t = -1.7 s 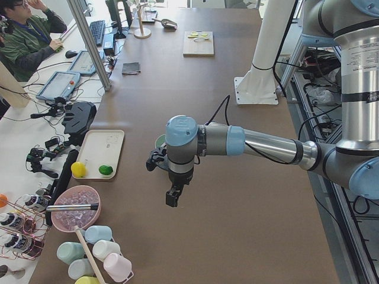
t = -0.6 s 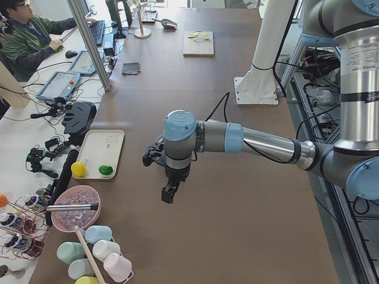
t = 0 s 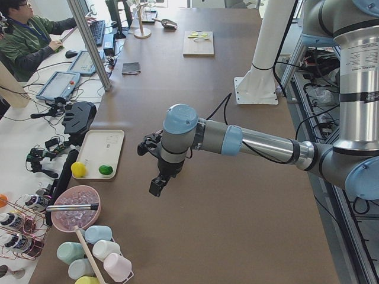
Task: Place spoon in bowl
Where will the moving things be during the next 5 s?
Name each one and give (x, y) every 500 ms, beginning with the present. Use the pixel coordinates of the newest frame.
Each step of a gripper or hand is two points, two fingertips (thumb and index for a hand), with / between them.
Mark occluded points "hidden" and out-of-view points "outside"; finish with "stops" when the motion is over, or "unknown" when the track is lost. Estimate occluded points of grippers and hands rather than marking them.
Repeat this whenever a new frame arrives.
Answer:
light green bowl: hidden hidden hidden hidden hidden (167, 145) (167, 145) (171, 130) (176, 106) (181, 85) (183, 86)
hand on the left: (60, 41)/(63, 43) (60, 40)/(64, 43) (62, 43)/(67, 45) (66, 47)/(72, 48) (69, 49)/(75, 51) stops
robot's left gripper: (150, 192)/(166, 176) (139, 183)/(155, 167) (150, 178)/(160, 161) (160, 167)/(166, 151) (161, 161)/(165, 145) (161, 163)/(165, 150) (165, 154)/(166, 152) (162, 126)/(162, 125) (175, 97)/(175, 97) (182, 94)/(182, 93) (180, 95)/(181, 88)
robot's right gripper: (203, 4)/outside (197, 3)/outside (193, 9)/(192, 6) (190, 17)/(190, 13) (190, 20)/(190, 15) (190, 22)/(190, 17) stops

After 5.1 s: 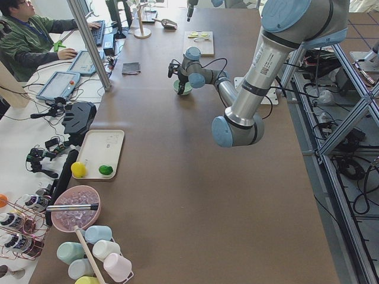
white spoon: (200, 40) (200, 40) (200, 40) (200, 40) (200, 40) (200, 40) (200, 40) (200, 40) (197, 42) (192, 46) (187, 50)
hand on the left: (71, 50)/(78, 53) (71, 50)/(78, 53) (71, 50)/(78, 53) (71, 50)/(78, 53) (71, 50)/(78, 53) (71, 50)/(78, 53) (71, 50)/(78, 53) (71, 50)/(78, 53) (68, 48)/(74, 50) (62, 43)/(67, 46) (57, 39)/(60, 41)
hand on the right: (94, 26)/(101, 25) (94, 26)/(101, 25) (94, 26)/(101, 25) (94, 26)/(101, 25) (93, 26)/(100, 26) (90, 29)/(95, 30) (89, 31)/(94, 32) (84, 30)/(88, 31) (80, 28)/(84, 31) (76, 26)/(81, 30) (73, 25)/(78, 30)
robot's left gripper: (178, 95)/(179, 87) (165, 119)/(171, 106) (161, 131)/(168, 118) stops
robot's right gripper: (188, 24)/(188, 20) (190, 34)/(191, 29) (196, 38)/(194, 32) (197, 40)/(195, 36) (199, 40)/(198, 37) (200, 41)/(199, 39) (200, 42)/(199, 39) (200, 42)/(200, 40) (200, 41)/(199, 40) (195, 43)/(195, 42) (187, 52)/(188, 51)

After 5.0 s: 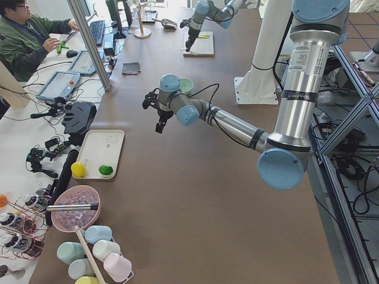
white spoon: (187, 50) (185, 60) (183, 71) (181, 81) stops
hand on the left: (57, 39)/(60, 41) (54, 39)/(57, 42) (51, 39)/(53, 43) stops
hand on the right: (73, 25)/(78, 30) (65, 31)/(68, 37) (58, 38)/(57, 45) (50, 44)/(47, 53) stops
robot's left gripper: (160, 133)/(167, 120) (160, 133)/(167, 120) (160, 134)/(167, 121) (160, 134)/(167, 121) (160, 134)/(167, 121) (153, 140)/(161, 126) (143, 165)/(155, 149) (165, 197)/(174, 177) (177, 207)/(184, 186) (182, 213)/(190, 191) (182, 213)/(190, 191)
robot's right gripper: (187, 52)/(188, 51) (187, 67)/(188, 66) (179, 79)/(181, 78) (178, 79)/(182, 78) (175, 76)/(182, 73) (177, 55)/(182, 49) (181, 34)/(182, 27) (191, 14)/(189, 8) (202, 10)/(201, 4) stops

